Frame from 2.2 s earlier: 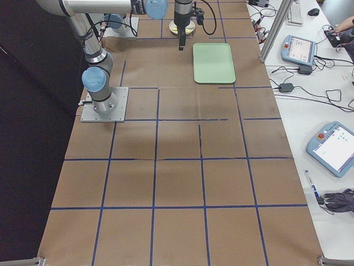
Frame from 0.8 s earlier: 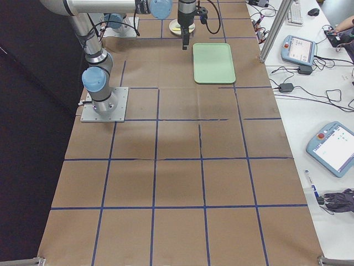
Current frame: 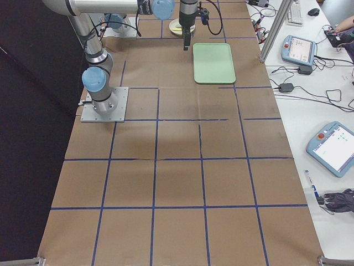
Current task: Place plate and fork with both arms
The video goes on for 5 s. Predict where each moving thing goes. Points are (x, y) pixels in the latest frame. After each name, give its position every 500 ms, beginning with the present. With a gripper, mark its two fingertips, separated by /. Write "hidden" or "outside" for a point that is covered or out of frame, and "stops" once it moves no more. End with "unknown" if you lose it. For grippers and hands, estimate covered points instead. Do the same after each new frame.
robot's left gripper: outside outside outside/(184, 5) (190, 3)/(189, 8) (193, 8)/(192, 13) (189, 12)/(189, 16) (186, 14)/(186, 18) (186, 17)/(186, 19) (186, 19)/(186, 20) stops

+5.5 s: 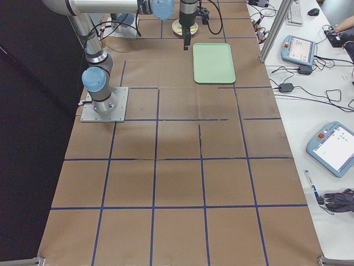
white round plate: (185, 27) (191, 29) (196, 31) (203, 38) (212, 48) (213, 52) (214, 56) stops
yellow plastic fork: (186, 30) (192, 32) (198, 34) (205, 40) (213, 51) (214, 56) (215, 59) stops
pale green spoon: (186, 27) (192, 29) (198, 31) (205, 37) (213, 48) (215, 52) (216, 55) stops
robot's left gripper: (185, 20)/(185, 20) (188, 20)/(188, 20) (194, 23)/(194, 23) (203, 28)/(203, 28) (211, 39)/(211, 39) (213, 45)/(213, 45) (213, 47)/(213, 47) (212, 48)/(212, 48) (212, 48)/(212, 49) (213, 45)/(213, 47) (207, 20)/(207, 25)

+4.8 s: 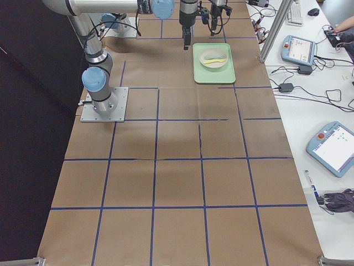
robot's left gripper: (212, 34)/(212, 37) (197, 1)/(196, 6) outside outside stops
robot's right gripper: (185, 38)/(186, 49) (185, 38)/(186, 49) (194, 37)/(196, 48) (205, 37)/(207, 47) (213, 40)/(214, 49) (216, 45)/(217, 54) (216, 51)/(217, 56) (217, 55)/(217, 58) (217, 59)/(217, 62) (215, 59)/(215, 62) (214, 60)/(214, 64)

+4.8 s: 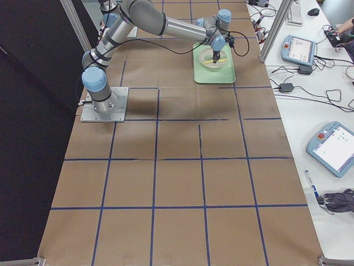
yellow plastic fork: (215, 61) (215, 60) (215, 59) (216, 58) (215, 62) (214, 67) (214, 76) stops
robot's right gripper: (214, 59)/(215, 63) (214, 60)/(214, 63) (215, 61)/(215, 62) (216, 58)/(216, 59) (215, 54)/(215, 55) (213, 66)/(213, 68) (214, 75)/(214, 77) (216, 76)/(216, 78) (216, 72)/(217, 78) (211, 60)/(212, 70) (197, 52)/(198, 62)

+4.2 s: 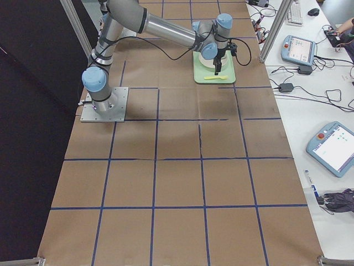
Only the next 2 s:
robot's right gripper: (215, 65)/(216, 75) (205, 56)/(207, 66) (189, 47)/(191, 58) (184, 43)/(185, 53) (184, 42)/(185, 53)

